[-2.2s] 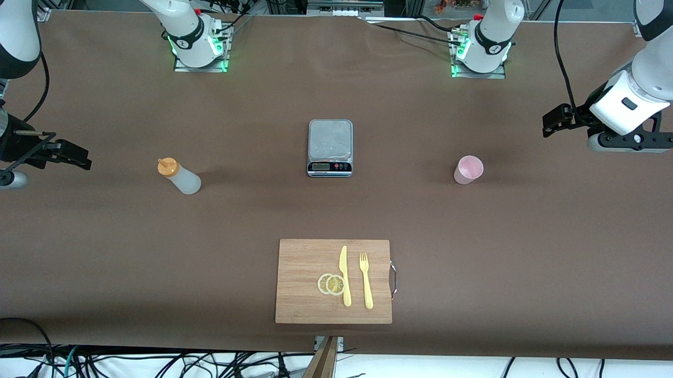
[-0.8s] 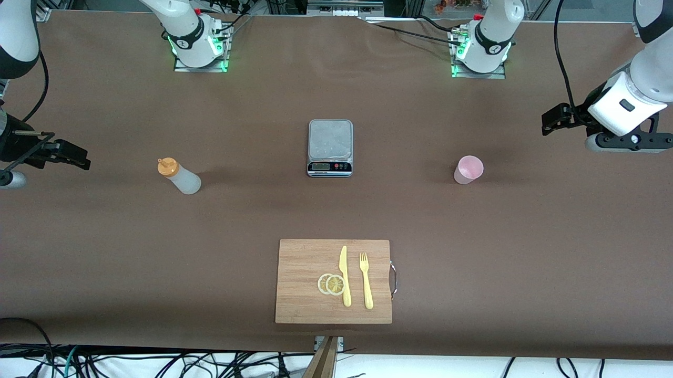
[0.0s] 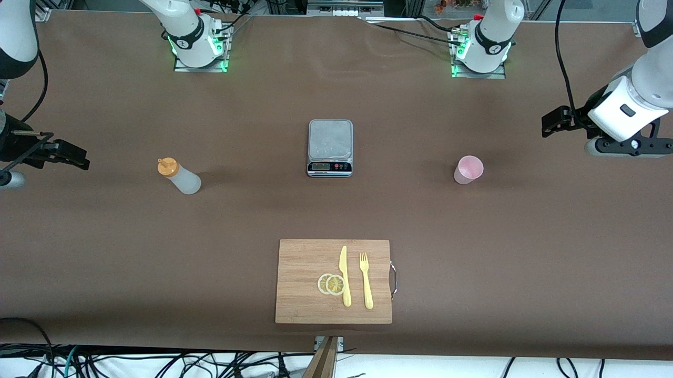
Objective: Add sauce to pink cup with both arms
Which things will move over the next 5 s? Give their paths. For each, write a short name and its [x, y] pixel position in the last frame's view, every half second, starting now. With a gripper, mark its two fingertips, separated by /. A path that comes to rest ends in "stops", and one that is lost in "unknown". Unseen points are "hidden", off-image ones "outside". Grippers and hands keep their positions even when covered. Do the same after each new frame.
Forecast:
pink cup: [468, 170] [468, 170] [468, 170] [468, 170] [468, 170] [468, 170] [468, 170] [468, 170] [468, 170] [445, 163] [371, 145]
robot's left gripper: [545, 133]/[586, 134] [543, 139]/[583, 140] [542, 139]/[582, 141] [534, 132]/[574, 134] [520, 145]/[558, 147] [485, 164]/[517, 168] [472, 167]/[500, 173] [476, 171]/[487, 173] [481, 173]/[482, 173] [458, 164]/[459, 164] [376, 141]/[378, 141]

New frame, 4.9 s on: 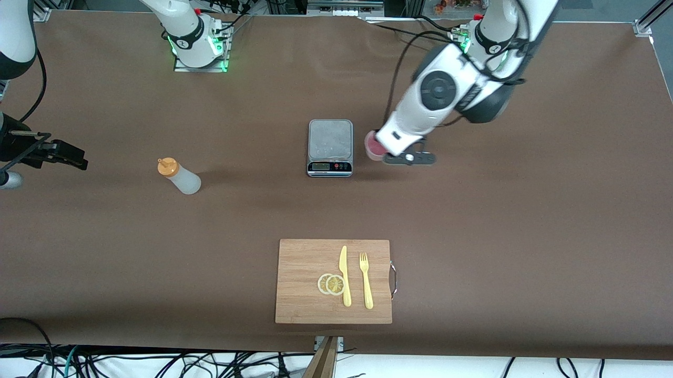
pink cup: [377, 146] [332, 138] stops
robot's left gripper: [389, 144]/[390, 144] [342, 137]/[343, 137] [333, 139]/[348, 137] [344, 127]/[375, 122] [415, 141]/[451, 138] [507, 142]/[548, 146] [536, 138]/[575, 143] [533, 126]/[572, 132] [533, 126]/[572, 131] [528, 124]/[567, 130] [526, 123]/[565, 129]
robot's right gripper: [42, 165]/[83, 166] [42, 165]/[83, 166] [42, 165]/[83, 166] [51, 169]/[92, 171] [50, 172]/[90, 171] [53, 183]/[89, 168] [80, 193]/[103, 169] [101, 195]/[112, 166] [134, 184]/[134, 156] [150, 173]/[148, 145] [166, 179]/[166, 152]

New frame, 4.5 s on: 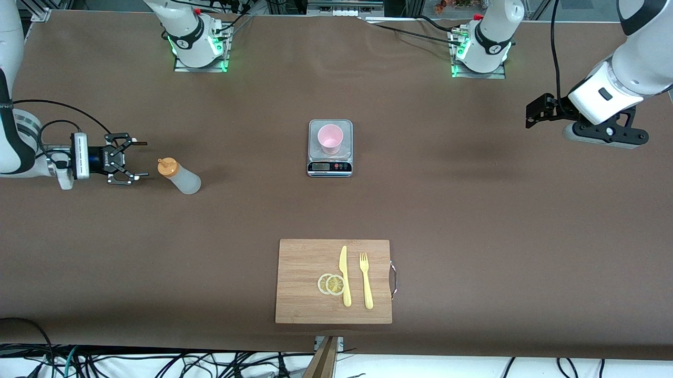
sauce bottle with orange cap: [181, 176] [181, 176] [181, 176] [181, 176] [182, 176] [180, 180] [180, 192] [192, 199] [218, 195] [249, 187] [270, 175]
robot's right gripper: [150, 173]/[148, 145] [166, 179]/[166, 152] [171, 186]/[172, 158] [183, 185]/[182, 158] [193, 185]/[192, 161] [196, 180]/[196, 171] [193, 193]/[193, 185] [209, 205]/[209, 197] [236, 208]/[236, 200] [259, 195]/[258, 187] [281, 180]/[281, 172]

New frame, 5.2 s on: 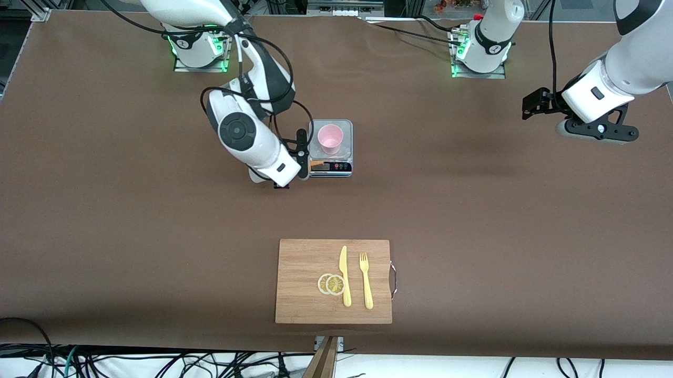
sauce bottle with orange cap: [280, 170] [279, 161] [282, 148] [284, 146] stops
robot's right gripper: [287, 175]/[287, 167] [283, 168]/[282, 160] [283, 154]/[282, 147] stops

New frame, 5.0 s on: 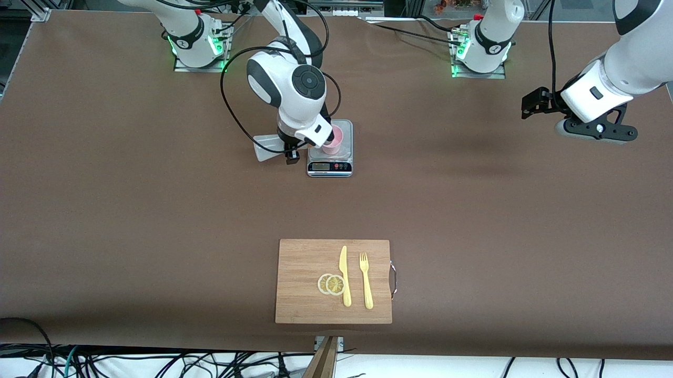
sauce bottle with orange cap: [289, 144] [288, 144] [291, 143] [285, 147] [271, 157] [230, 173] [187, 173] [159, 167] [155, 163] [163, 162] [171, 162]
robot's right gripper: [285, 153]/[283, 146] [284, 154]/[282, 147] [288, 152]/[287, 145] [294, 151]/[292, 143] [279, 162]/[278, 154] [244, 183]/[242, 175] [202, 183]/[201, 175] [174, 170]/[173, 162] [171, 164]/[170, 157] [179, 161]/[178, 154] [185, 160]/[184, 153]

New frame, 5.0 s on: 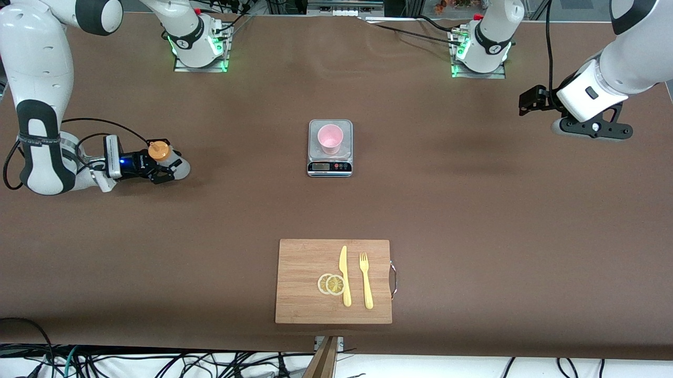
sauce bottle with orange cap: [171, 162] [172, 163] [175, 164] [178, 165] [179, 166] [178, 168] [175, 175] [175, 176] [177, 172] [177, 169] [174, 165]
robot's left gripper: [522, 112]/[561, 116] [522, 111]/[561, 116] [522, 111]/[561, 116] [522, 111]/[560, 116] [522, 111]/[560, 116] [522, 111]/[560, 116] [509, 102]/[547, 109] [504, 98]/[542, 105] stops
robot's right gripper: [185, 160]/[184, 153] [187, 161]/[186, 154] [190, 163]/[189, 156] [193, 165]/[192, 158] [191, 171]/[189, 155] [185, 181]/[183, 154] [177, 193]/[175, 165] [175, 195]/[172, 167] [181, 187]/[177, 159] [182, 178]/[177, 151] [177, 172]/[172, 145]

